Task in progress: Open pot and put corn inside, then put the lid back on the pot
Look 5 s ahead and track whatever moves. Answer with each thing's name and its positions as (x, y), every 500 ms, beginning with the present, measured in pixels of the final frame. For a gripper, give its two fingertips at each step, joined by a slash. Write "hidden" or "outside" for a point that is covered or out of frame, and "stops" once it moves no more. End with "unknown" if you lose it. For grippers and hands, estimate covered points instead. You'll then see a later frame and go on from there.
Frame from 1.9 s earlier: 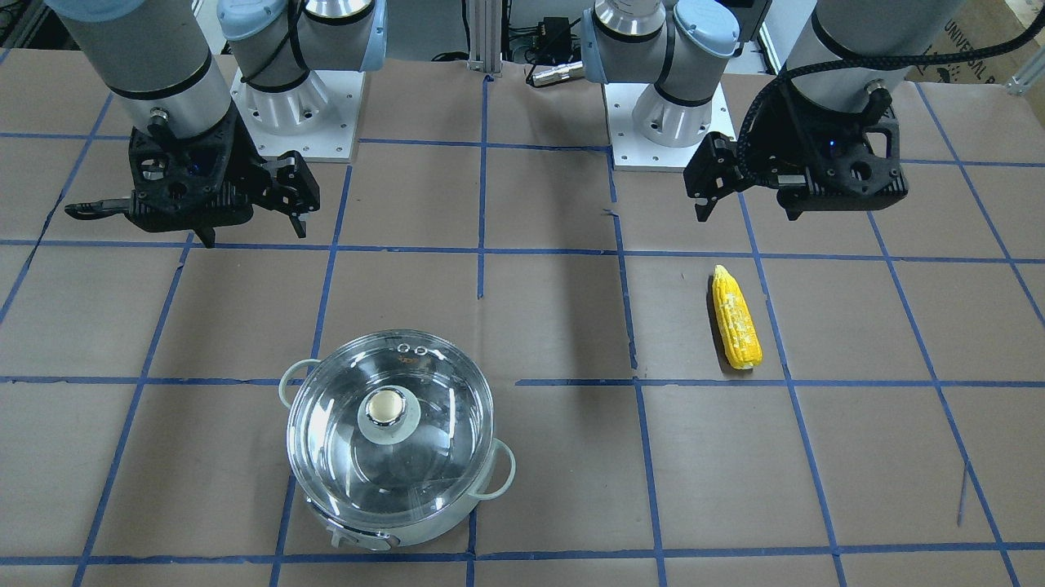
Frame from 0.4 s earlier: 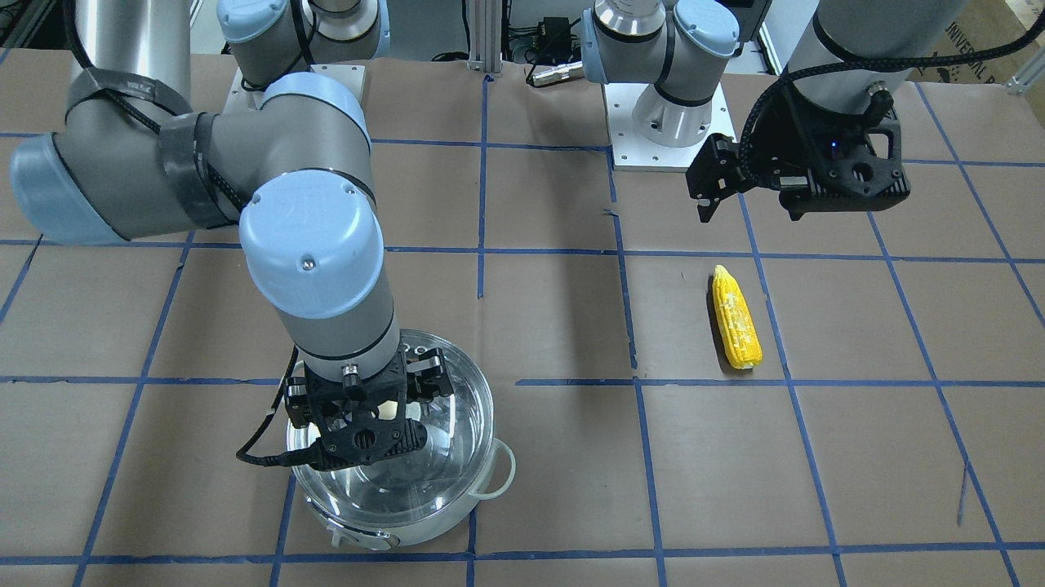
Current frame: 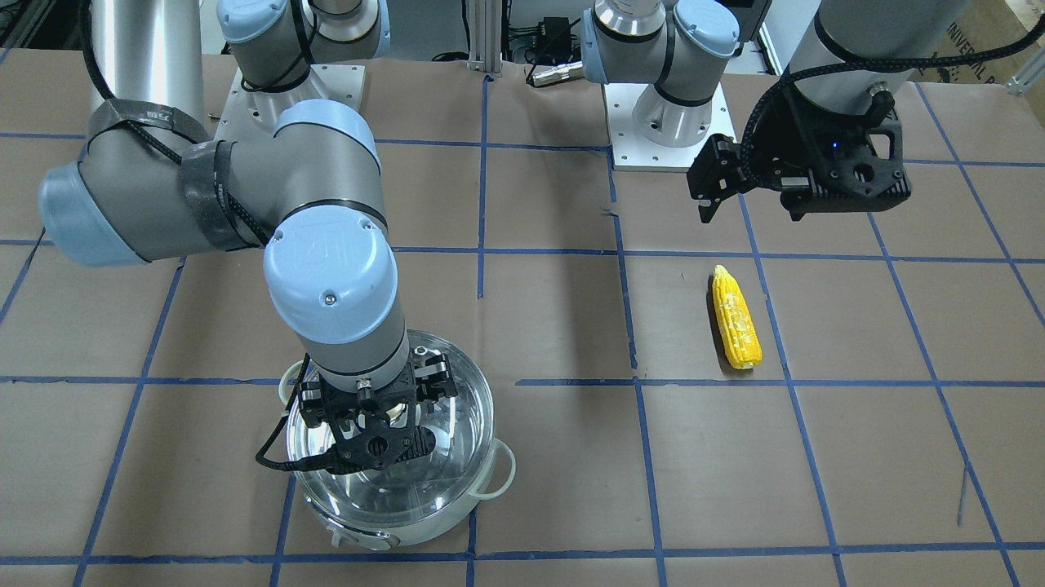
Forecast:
glass pot lid: (390, 427) (389, 427) (381, 419) (315, 337) (250, 255) (241, 247) (242, 251) (240, 252) (242, 255) (240, 266) (235, 281)
robot's left gripper: (788, 215)/(706, 217) (788, 215)/(706, 217) (789, 215)/(707, 217) (789, 215)/(707, 217) (786, 215)/(705, 217) (787, 237)/(710, 233) (796, 291)/(732, 287) (770, 320)/(715, 317) (765, 328)/(716, 325) (748, 330)/(724, 328) (740, 328)/(723, 327)
robot's right gripper: (427, 406)/(350, 422) (420, 405)/(360, 417) (401, 400)/(359, 407) (343, 337)/(296, 344) (263, 222)/(214, 228) (257, 213)/(210, 218) (259, 221)/(211, 226) (258, 222)/(210, 227) (259, 225)/(212, 230) (261, 242)/(214, 247) (251, 254)/(205, 260)

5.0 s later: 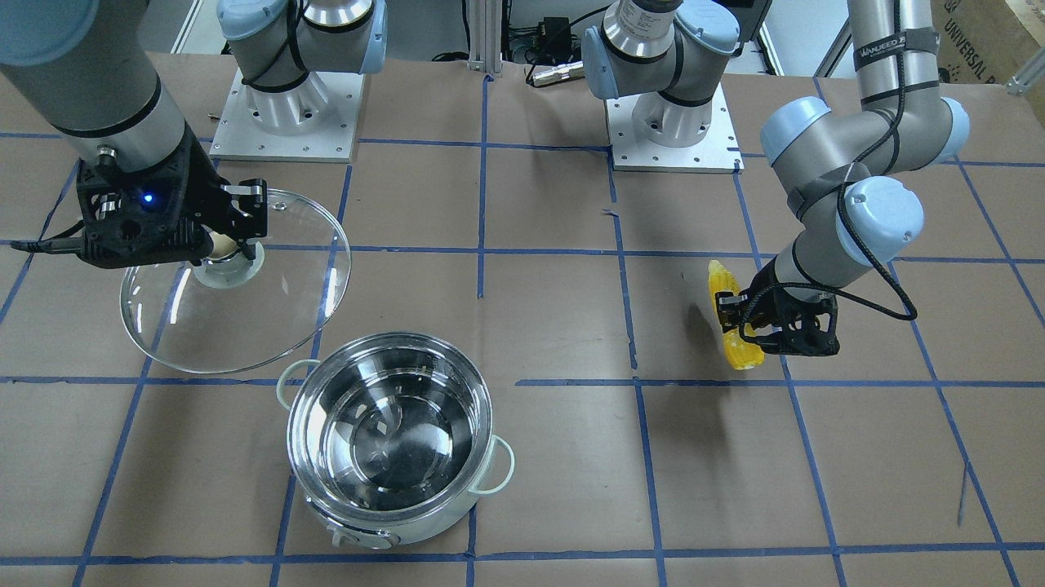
glass pot lid: (235, 280) (225, 285) (189, 289) (158, 292) (148, 292) (143, 292) (175, 297) (273, 331) (376, 373) (390, 392) (399, 407)
yellow corn cob: (733, 315) (664, 325) (559, 361) (464, 400) (415, 433) stops
robot's left gripper: (742, 328)/(725, 327) (676, 336)/(657, 335) (575, 365)/(554, 363) (469, 416)/(446, 415) (431, 441)/(409, 442) (443, 432)/(388, 432) (471, 427)/(395, 423) (611, 389)/(529, 380) (733, 299)/(651, 292) (773, 244)/(688, 240) (801, 231)/(716, 232)
robot's right gripper: (252, 254)/(206, 259) (240, 260)/(194, 266) (193, 266)/(147, 270) (169, 268)/(122, 271) (157, 271)/(111, 273) (152, 271)/(106, 273) (166, 269)/(120, 271) (293, 302)/(248, 307) (406, 352)/(365, 364) (423, 371)/(383, 384) (420, 379)/(380, 393)

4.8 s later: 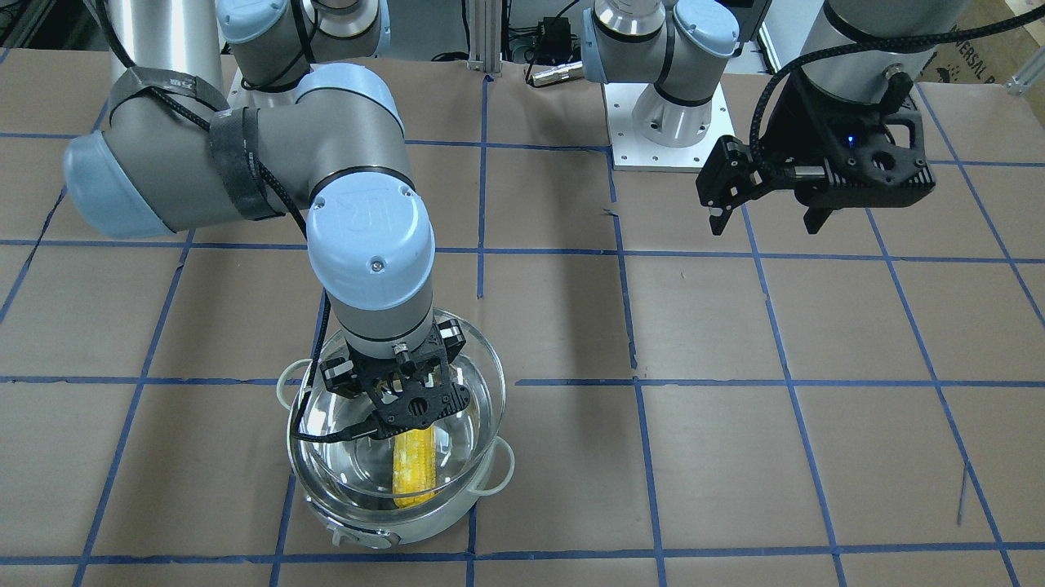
glass pot lid: (400, 404) (397, 411) (393, 418) (393, 421) stops
robot's left gripper: (803, 229)/(717, 230) (794, 233)/(711, 234) (788, 235)/(706, 237) stops
robot's right gripper: (420, 376)/(381, 390) (419, 389)/(380, 403) (410, 397)/(371, 411) (404, 399)/(365, 414) (407, 400)/(368, 416) (409, 401)/(370, 417) (409, 401)/(369, 417) (407, 402)/(368, 418) (418, 398)/(357, 423) (399, 382)/(320, 410) (323, 271)/(234, 290)

